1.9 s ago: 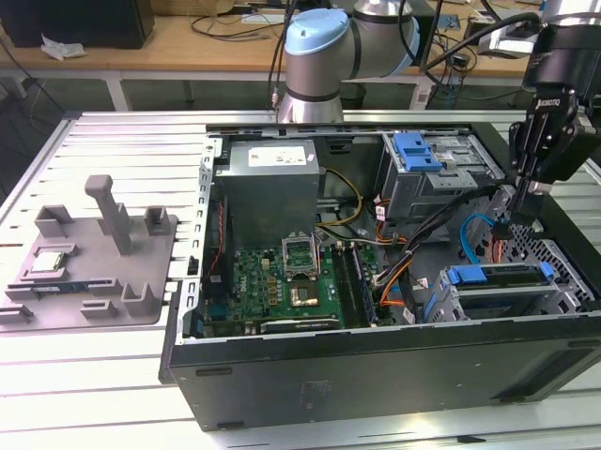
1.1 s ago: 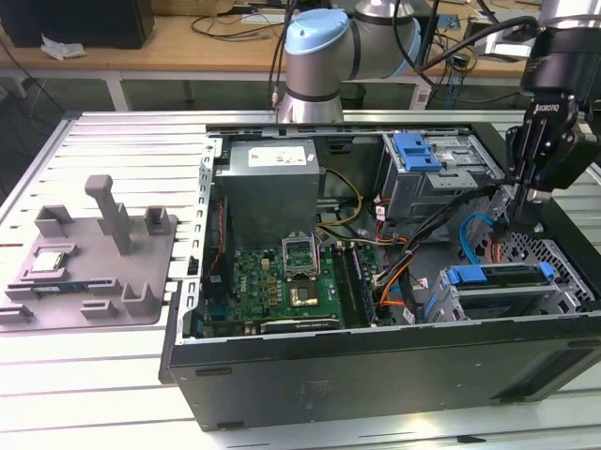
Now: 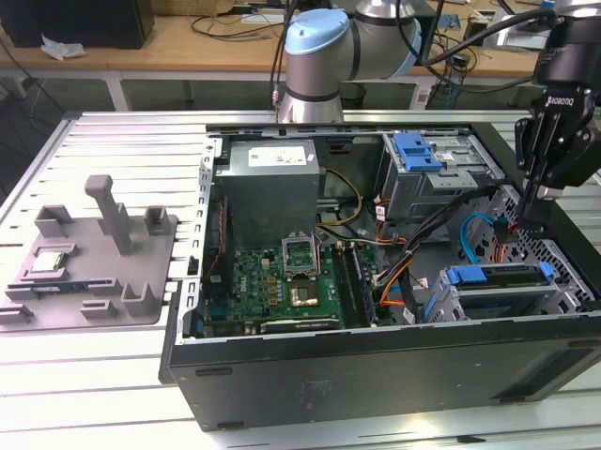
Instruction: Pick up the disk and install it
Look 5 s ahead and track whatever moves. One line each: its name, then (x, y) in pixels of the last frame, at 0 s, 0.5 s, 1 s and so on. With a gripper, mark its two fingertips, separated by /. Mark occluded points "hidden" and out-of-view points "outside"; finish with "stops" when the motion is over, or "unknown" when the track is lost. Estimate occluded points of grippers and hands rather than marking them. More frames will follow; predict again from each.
gripper: (529, 219)/(532, 221) (528, 223)/(532, 225) (527, 225)/(530, 228) (527, 227)/(529, 230) (529, 231)/(532, 234) (531, 235)/(534, 239) (531, 235)/(534, 239) (533, 236)/(537, 239) (528, 232)/(531, 236) (525, 229)/(528, 233) (530, 239)/(533, 243)

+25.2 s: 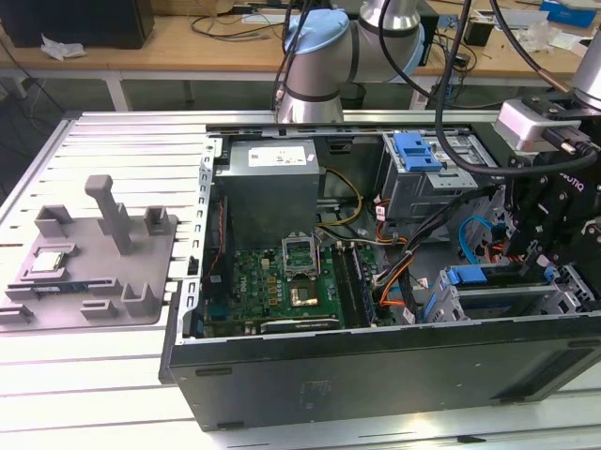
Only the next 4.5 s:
gripper: (515, 258)/(525, 271) (512, 253)/(529, 275) (513, 252)/(530, 274) (517, 247)/(535, 269) (519, 242)/(538, 263) (520, 229)/(540, 249) (518, 219)/(538, 238) stops

